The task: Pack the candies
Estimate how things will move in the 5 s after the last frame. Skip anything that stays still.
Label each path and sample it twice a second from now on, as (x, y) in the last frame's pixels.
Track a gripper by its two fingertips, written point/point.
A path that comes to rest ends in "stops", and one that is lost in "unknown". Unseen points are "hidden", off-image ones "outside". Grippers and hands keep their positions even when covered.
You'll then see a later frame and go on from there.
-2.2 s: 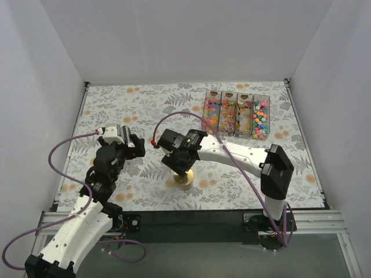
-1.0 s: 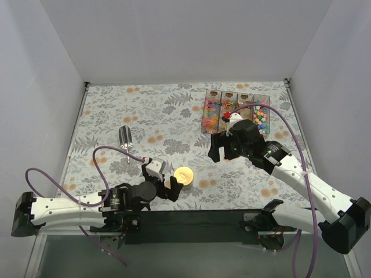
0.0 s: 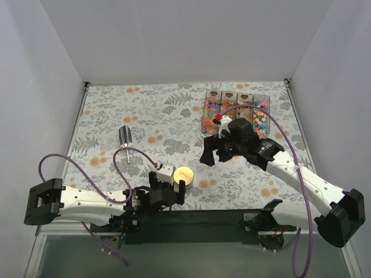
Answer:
jar with gold lid: (184, 177) (184, 177) (184, 177) (187, 173) (190, 171) (193, 169) (196, 168) stops
robot's left gripper: (166, 183)/(186, 189) (169, 182)/(186, 192) (174, 177)/(191, 189) (177, 172)/(191, 183) (184, 169)/(197, 181) (189, 167)/(201, 180) (190, 167)/(202, 179) stops
robot's right gripper: (200, 159)/(215, 153) (200, 160)/(214, 154) (200, 162)/(213, 155) (199, 166)/(212, 160) (197, 162)/(206, 159) (197, 162)/(201, 160) (200, 160)/(202, 160) (205, 173)/(207, 172) (198, 153)/(204, 150) (199, 159)/(200, 158) (204, 177)/(206, 176)

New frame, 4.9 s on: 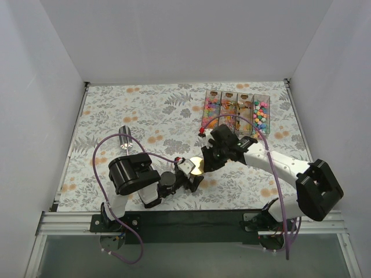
jar with gold lid: (197, 168) (198, 167) (199, 167) (204, 168) (204, 167) (205, 167) stops
robot's left gripper: (192, 165)/(204, 178) (192, 166)/(204, 178) (194, 165)/(206, 177) (198, 164)/(210, 177) (198, 164)/(210, 177) (198, 164)/(210, 176) (199, 163)/(211, 175) (198, 162)/(211, 174) stops
robot's right gripper: (204, 171)/(206, 170) (205, 155)/(209, 153) (198, 159)/(202, 156) (204, 160)/(206, 158) (211, 172)/(214, 170) (203, 154)/(207, 151) (206, 157)/(207, 156) (213, 179)/(216, 178) (203, 154)/(207, 151) (209, 160)/(211, 158) (216, 174)/(220, 173)

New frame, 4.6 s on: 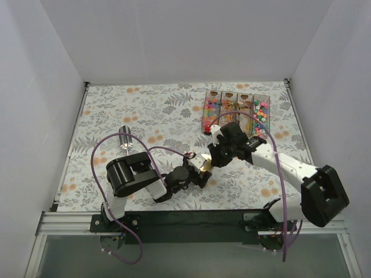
robot's left gripper: (198, 162)/(211, 174) (196, 162)/(209, 173) (197, 161)/(210, 173) (199, 162)/(211, 174) (197, 163)/(210, 173) (197, 162)/(210, 173) (198, 162)/(211, 173) (201, 164)/(214, 176) (198, 162)/(212, 173) (197, 161)/(212, 173) (185, 172)/(201, 184)
robot's right gripper: (211, 165)/(213, 164) (213, 159)/(218, 157) (201, 156)/(204, 153) (209, 158)/(210, 157) (217, 173)/(219, 172) (202, 151)/(205, 148) (205, 156)/(206, 155) (211, 159)/(212, 158) (211, 153)/(214, 152) (209, 169)/(210, 168) (211, 169)/(213, 168)

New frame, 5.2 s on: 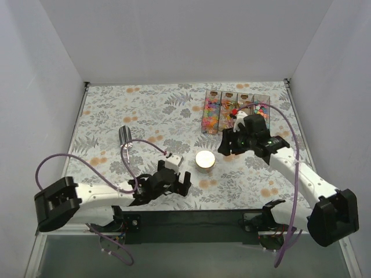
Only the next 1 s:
robot's left gripper: (173, 174)/(191, 182) (129, 146)/(153, 143) (86, 146)/(106, 138)
robot's right gripper: (219, 150)/(229, 147) (269, 131)/(293, 134) (291, 147)/(318, 151)

